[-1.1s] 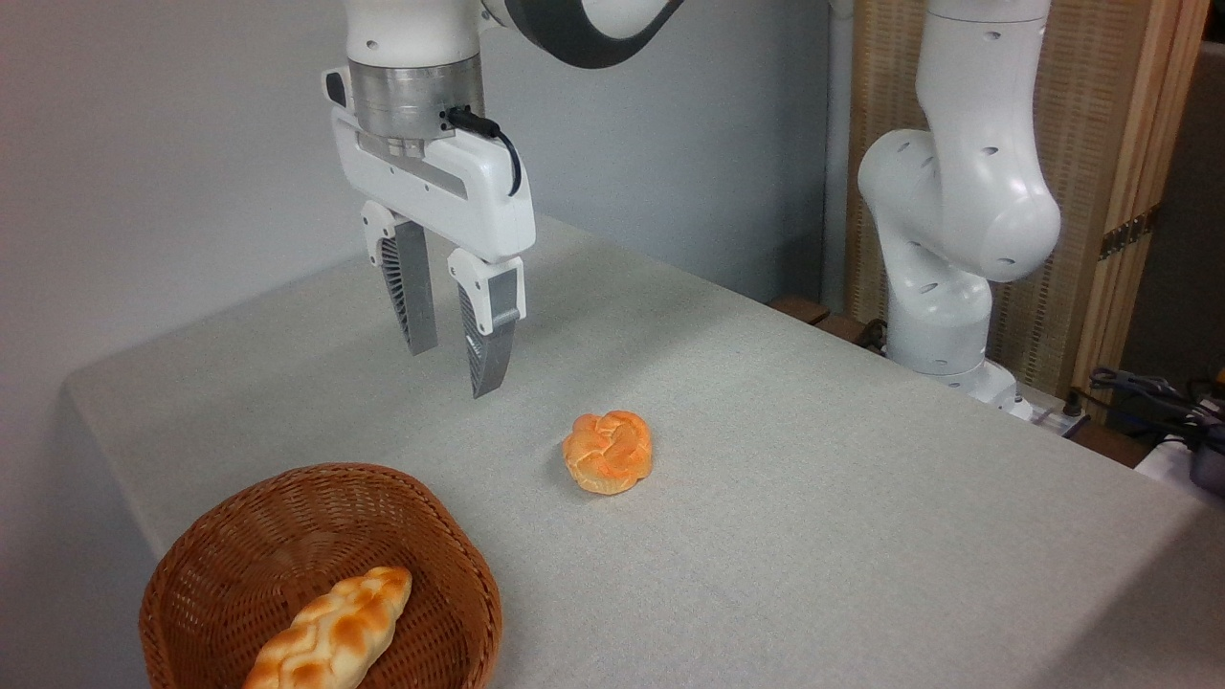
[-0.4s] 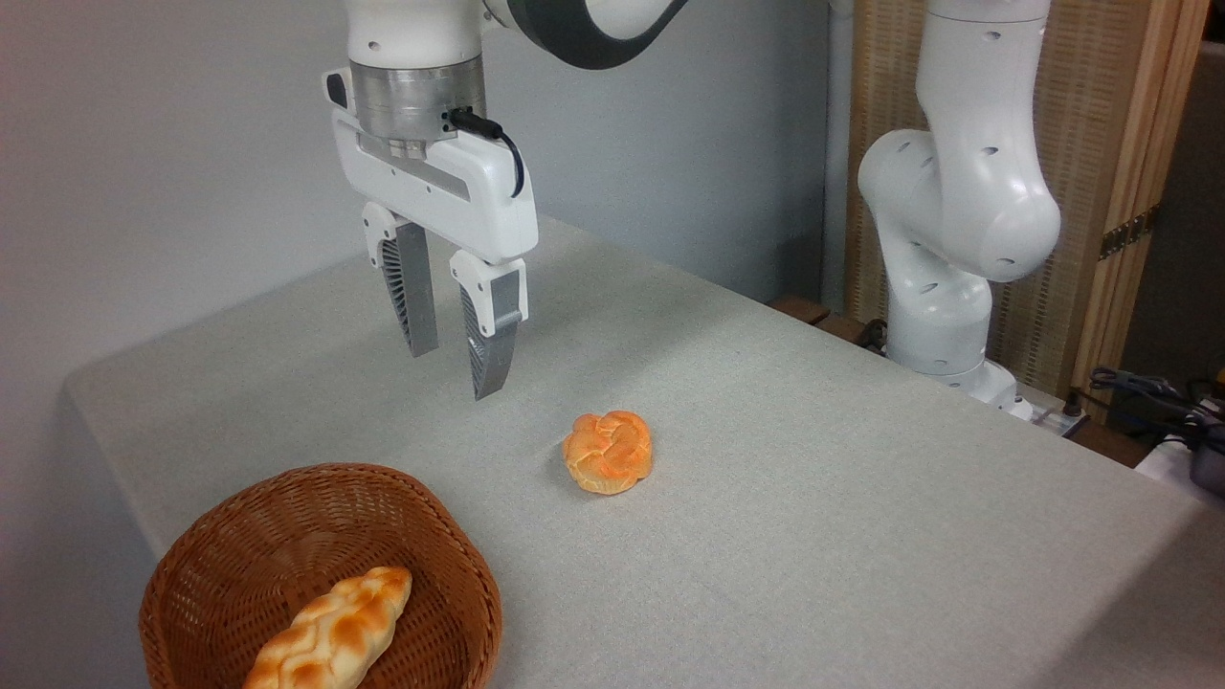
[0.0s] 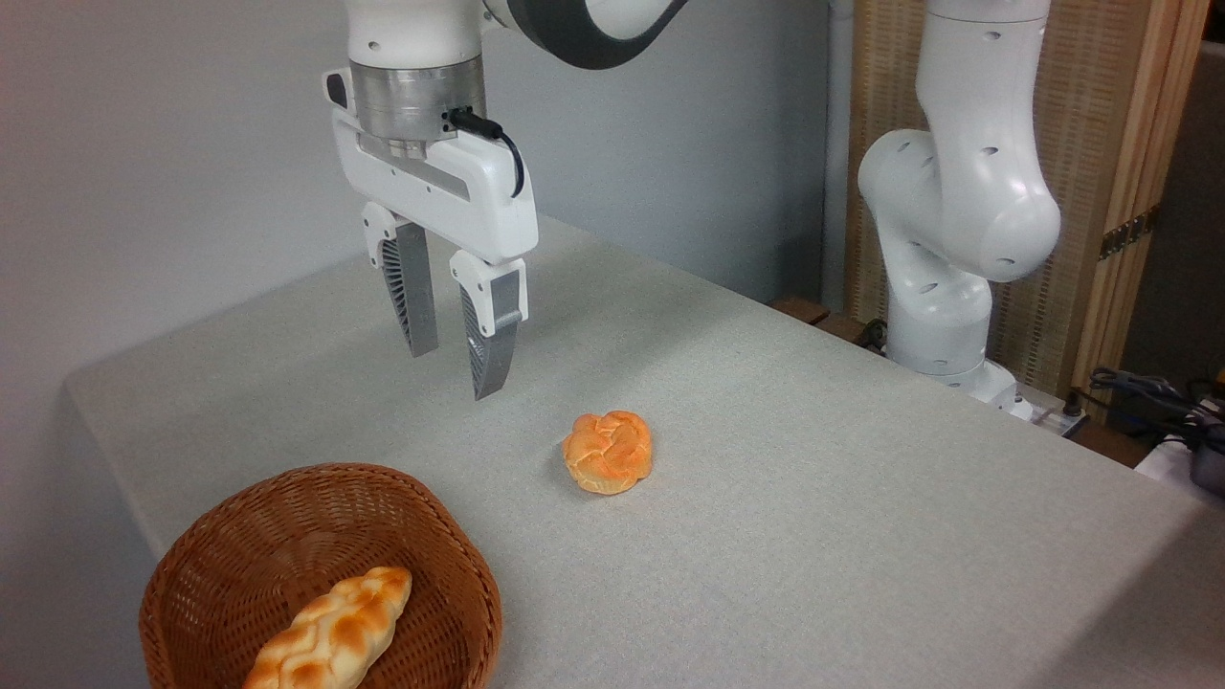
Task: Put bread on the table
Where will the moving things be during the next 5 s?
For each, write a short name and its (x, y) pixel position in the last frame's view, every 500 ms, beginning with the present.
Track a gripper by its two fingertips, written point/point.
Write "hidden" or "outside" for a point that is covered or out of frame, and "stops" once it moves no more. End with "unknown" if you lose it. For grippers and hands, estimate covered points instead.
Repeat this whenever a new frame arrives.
long braided bread: (325, 641) (325, 641) (325, 641) (325, 641) (325, 641) (325, 641) (325, 643) (325, 645) (346, 641) (385, 626) (388, 626)
brown wicker basket: (322, 607) (322, 607) (322, 607) (322, 607) (322, 607) (322, 607) (322, 608) (322, 611) (343, 605) (387, 584) (387, 584)
robot gripper: (425, 352)/(488, 394) (425, 352)/(488, 394) (425, 352)/(488, 394) (426, 352)/(489, 394) (407, 376)/(472, 422) (344, 469)/(426, 516) (299, 569)/(391, 612) (279, 651)/(369, 687) (324, 641)/(396, 679) (360, 622)/(435, 658) (364, 620)/(425, 651)

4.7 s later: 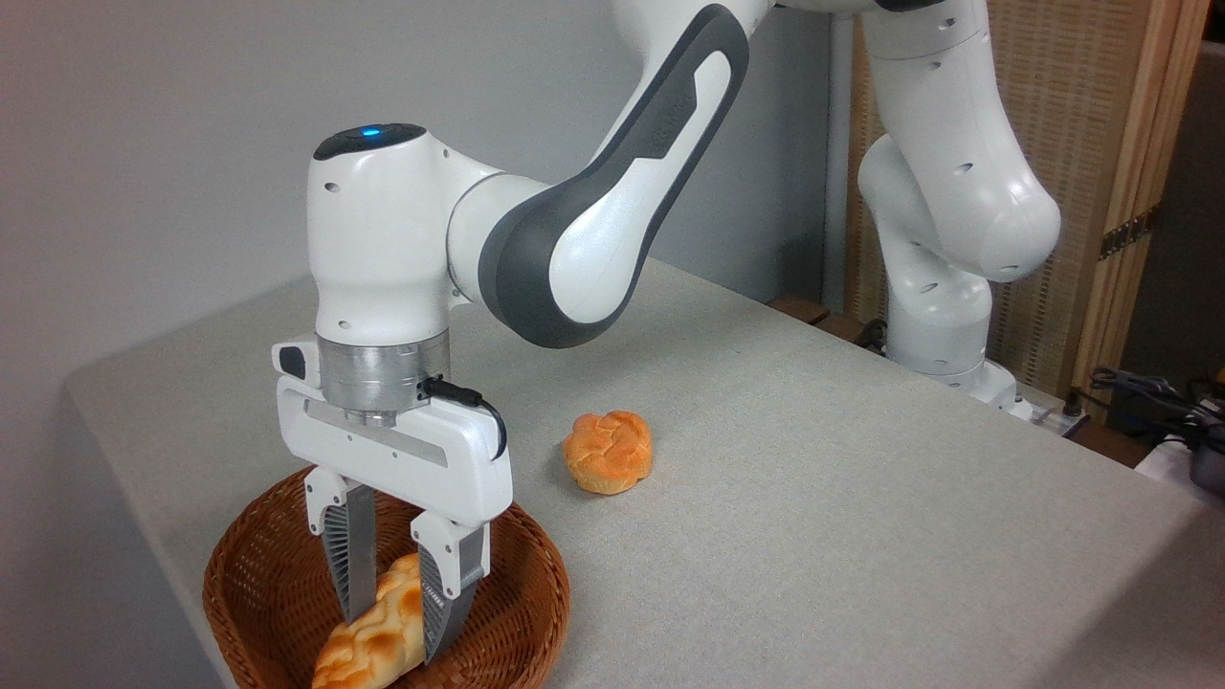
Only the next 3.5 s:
long braided bread: (385, 626) (390, 626) (380, 609) (415, 526) (551, 404) (588, 426) (563, 440) (566, 456)
robot gripper: (358, 622)/(435, 658) (369, 618)/(419, 645) (362, 593)/(396, 613) (396, 505)/(428, 520) (528, 392)/(557, 408) (560, 419)/(587, 435) (527, 445)/(552, 462) (501, 454)/(526, 475)

